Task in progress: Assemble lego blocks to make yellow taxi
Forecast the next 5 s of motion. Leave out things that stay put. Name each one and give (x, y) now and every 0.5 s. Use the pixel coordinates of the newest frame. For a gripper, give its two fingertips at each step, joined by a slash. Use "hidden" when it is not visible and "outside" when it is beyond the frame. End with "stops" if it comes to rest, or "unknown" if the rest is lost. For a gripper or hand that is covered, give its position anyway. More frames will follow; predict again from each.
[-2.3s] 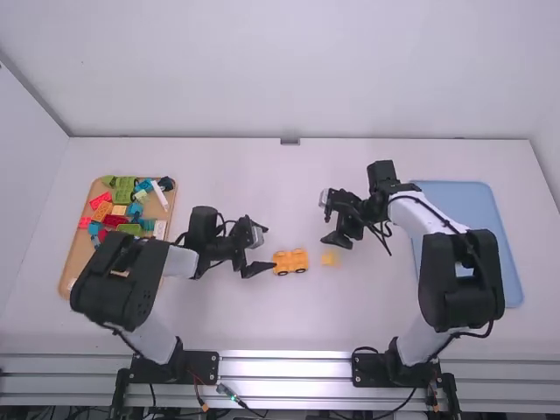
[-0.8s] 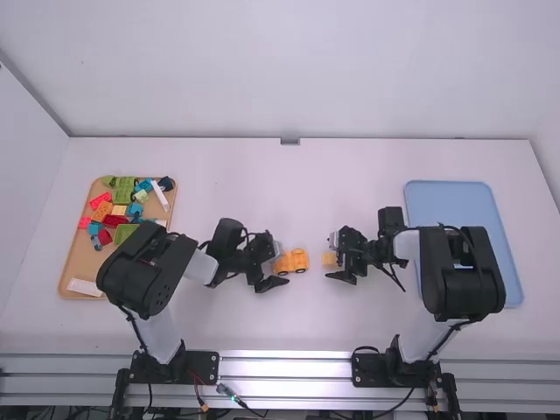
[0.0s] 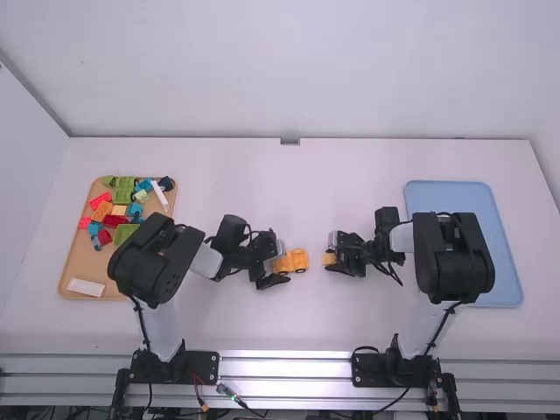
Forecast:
yellow lego brick: (330, 259) (330, 259) (321, 257) (312, 254) (304, 251) (299, 249) (299, 249) (302, 250) stops
robot's left gripper: (283, 247)/(289, 278) (286, 250)/(290, 272) (288, 252)/(290, 269) (290, 248)/(290, 265) stops
robot's right gripper: (326, 267)/(326, 252) (326, 264)/(326, 255) (325, 259)/(325, 250) (309, 257)/(308, 248) (300, 259)/(299, 250) (300, 255)/(299, 246) (296, 253)/(297, 244) (304, 253)/(305, 244) (301, 254)/(301, 245) (301, 255)/(302, 246) (297, 258)/(298, 249)

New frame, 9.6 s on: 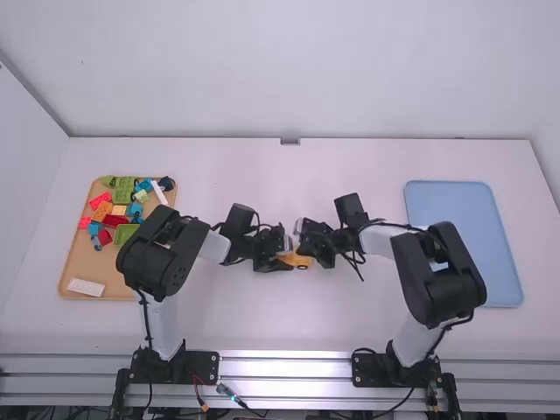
robot's left gripper: (290, 248)/(291, 265) (290, 247)/(290, 264) (289, 247)/(291, 264) (289, 240)/(291, 271) (254, 213)/(265, 243) (137, 159)/(171, 163) (91, 152)/(127, 137) (90, 187)/(118, 165) (101, 211)/(114, 191) (112, 212)/(120, 198) (114, 211)/(119, 201)
robot's right gripper: (298, 253)/(298, 253) (303, 251)/(303, 251) (322, 250)/(325, 217) (326, 247)/(331, 214) (325, 234)/(333, 202) (326, 212)/(340, 184) (326, 208)/(341, 181) (326, 207)/(341, 180) (326, 201)/(341, 175) stops

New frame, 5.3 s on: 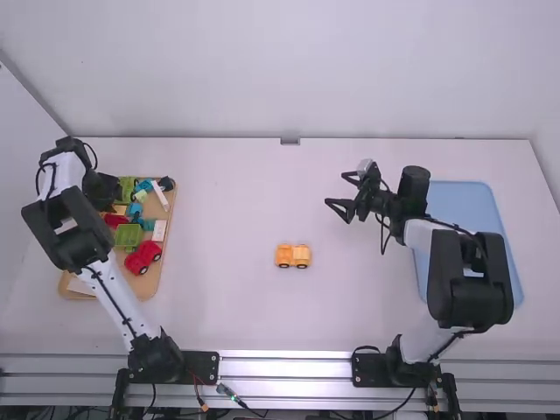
robot's left gripper: (114, 211)/(119, 201) (116, 215)/(122, 205) (119, 220)/(125, 209) (119, 215)/(121, 211) (124, 199)/(127, 194) (183, 202)/(186, 196) (235, 239)/(236, 233) (246, 253)/(247, 247) (251, 257)/(252, 251) (252, 257)/(253, 251) (251, 262)/(252, 252)

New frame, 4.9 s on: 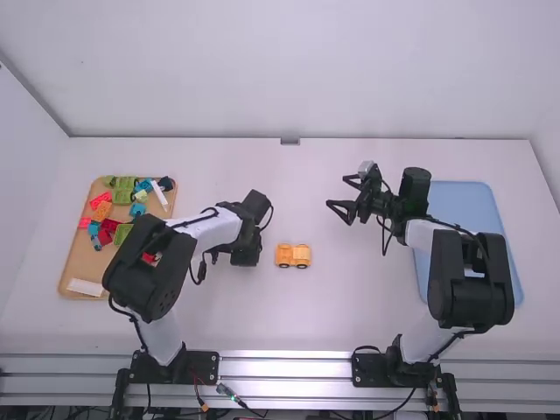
robot's left gripper: (251, 261)/(252, 253) (252, 259)/(254, 248) (243, 261)/(245, 252) (248, 255)/(250, 247) (252, 255)/(254, 248) (255, 259)/(259, 240) (250, 265)/(256, 240) (244, 229)/(265, 207) (244, 196)/(270, 211) (261, 217)/(252, 250) (261, 220)/(258, 254)
robot's right gripper: (327, 203)/(342, 179) (327, 203)/(342, 179) (327, 203)/(342, 179) (327, 203)/(342, 179) (327, 203)/(342, 179) (327, 203)/(342, 179) (327, 204)/(342, 180) (327, 204)/(342, 180) (327, 204)/(342, 180) (326, 217)/(336, 190) (307, 253)/(309, 219)

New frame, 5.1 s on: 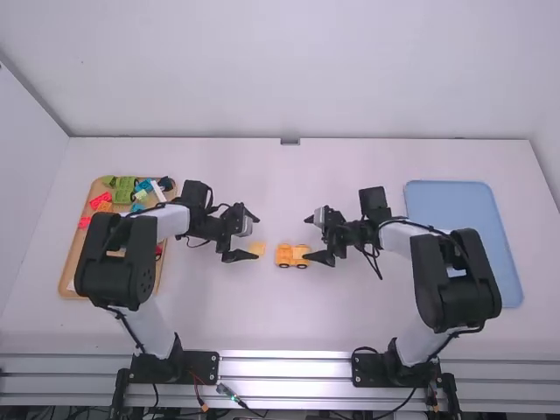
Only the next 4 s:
yellow lego brick: (256, 248) (256, 248) (257, 248) (258, 248) (258, 241) (264, 230) (272, 236) (277, 244) (282, 251)
robot's left gripper: (260, 222)/(258, 255) (260, 235)/(259, 261) (258, 241)/(257, 256) (257, 247)/(257, 255) (258, 236)/(258, 244) (257, 222)/(258, 229) (276, 238)/(276, 245) (276, 245)/(276, 253) (280, 248)/(281, 256)
robot's right gripper: (303, 256)/(305, 222) (302, 259)/(304, 225) (303, 259)/(304, 226) (303, 259)/(304, 226) (303, 260)/(305, 226) (304, 260)/(310, 227) (299, 264)/(305, 230) (295, 268)/(296, 236) (290, 268)/(291, 243)

